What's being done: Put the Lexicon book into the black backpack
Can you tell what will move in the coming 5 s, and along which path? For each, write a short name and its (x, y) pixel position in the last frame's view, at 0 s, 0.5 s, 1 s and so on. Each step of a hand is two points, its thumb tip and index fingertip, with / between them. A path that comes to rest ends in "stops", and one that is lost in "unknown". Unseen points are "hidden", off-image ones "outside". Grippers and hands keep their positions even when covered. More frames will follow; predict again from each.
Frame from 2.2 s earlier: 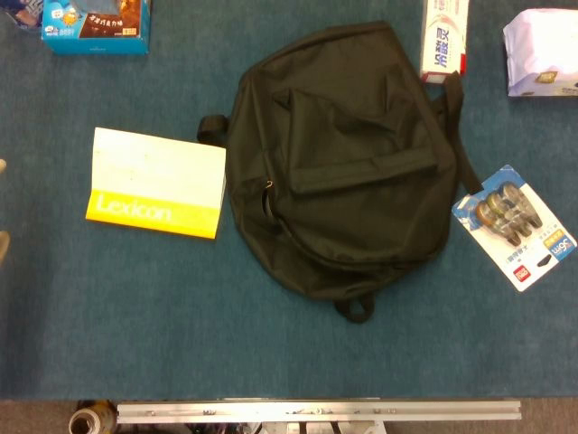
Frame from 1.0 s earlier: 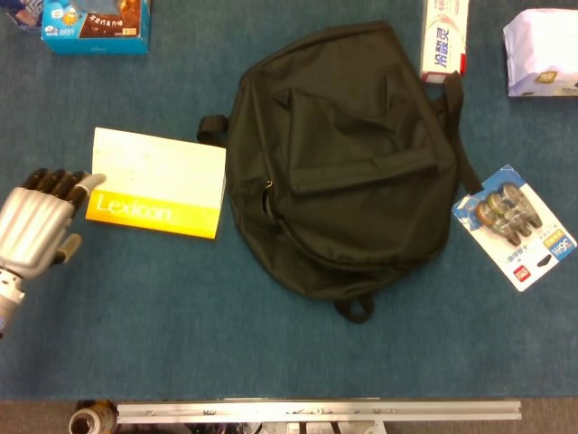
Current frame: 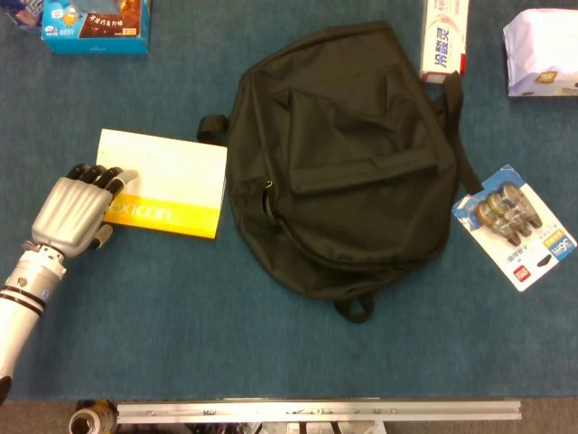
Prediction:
white and yellow Lexicon book: (160, 184) (162, 184) (167, 179) (180, 170) (180, 165) (170, 164) (160, 161) (151, 146) (136, 153) (123, 160) (117, 162)
left robot hand: (109, 228)/(135, 174) (115, 225)/(140, 172) (121, 219)/(145, 167) (137, 199)/(150, 174) (138, 186)/(146, 175) (124, 180)/(129, 172) (113, 170)/(117, 163) (97, 163)/(101, 155) (80, 172)/(84, 163) (66, 181)/(70, 172) (59, 184)/(64, 175)
right robot hand: outside outside outside outside outside outside outside outside (493, 242)/(471, 169) (406, 275)/(363, 211) (381, 264)/(338, 209)

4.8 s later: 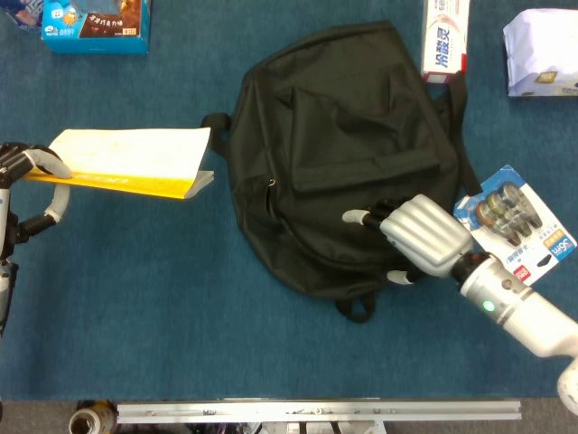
white and yellow Lexicon book: (120, 163) (111, 161) (109, 161) (107, 168) (111, 174) (125, 183) (172, 193) (206, 187) (220, 168) (218, 144) (236, 161)
black backpack: (342, 164) (342, 164) (342, 164) (340, 164) (325, 169) (312, 169) (289, 160) (274, 156) (267, 151) (259, 138) (260, 138)
left robot hand: (63, 184)/(68, 175) (53, 184)/(57, 175) (49, 182)/(54, 174) (46, 186)/(51, 179) (47, 191)/(51, 183) (60, 197)/(65, 188) (108, 202)/(114, 194) (148, 189)/(154, 180) (171, 174)/(177, 166) (168, 164)/(173, 156) (192, 178)/(198, 169)
right robot hand: (390, 276)/(345, 216) (367, 246)/(327, 197) (346, 205)/(325, 188) (334, 181)/(319, 170) (284, 142)/(271, 127) (271, 103)/(259, 87) (251, 80)/(240, 62) (234, 75)/(223, 57) (222, 75)/(211, 58) (214, 73)/(202, 56) (215, 74)/(203, 57)

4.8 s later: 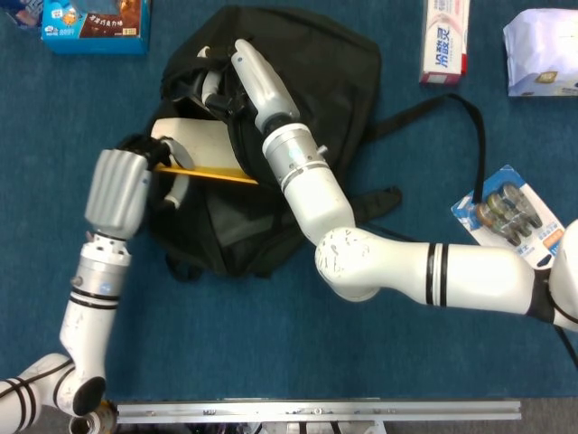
white and yellow Lexicon book: (229, 155) (246, 170) (239, 175) (238, 176) (232, 169) (235, 161) (242, 161) (243, 162) (243, 165) (242, 175) (236, 184)
black backpack: (259, 139) (261, 137) (260, 137) (260, 137) (259, 138) (258, 140) (255, 142) (253, 140) (252, 141) (251, 145) (248, 150)
left robot hand: (183, 175)/(190, 167) (204, 181)/(210, 173) (187, 196)/(183, 121) (183, 196)/(186, 129) (178, 202)/(182, 174) (190, 202)/(194, 190) (210, 208)/(214, 195) (217, 210)/(217, 185) (219, 216)/(220, 152) (200, 228)/(200, 147) (152, 222)/(146, 141)
right robot hand: (214, 73)/(202, 56) (217, 75)/(204, 58) (220, 71)/(209, 54) (223, 73)/(210, 56) (226, 73)/(214, 56) (225, 75)/(213, 57) (224, 75)/(212, 58) (223, 76)/(212, 59) (222, 80)/(210, 62) (225, 86)/(213, 68) (221, 96)/(207, 80)

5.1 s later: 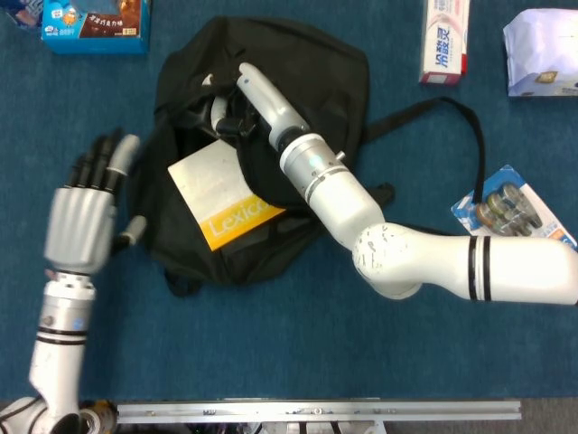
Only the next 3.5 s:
black backpack: (247, 151) (242, 158) stops
left robot hand: (141, 220)/(134, 138) (86, 212)/(58, 128) (79, 207)/(50, 121) (78, 206)/(49, 120) (76, 204)/(47, 118) (61, 201)/(32, 113) (35, 213)/(21, 125) (7, 231)/(0, 149)
right robot hand: (219, 99)/(206, 82) (186, 185)/(189, 116) (202, 181)/(203, 97) (219, 230)/(199, 141) (244, 230)/(216, 143) (331, 177)/(305, 85) (466, 129)/(452, 69) outside

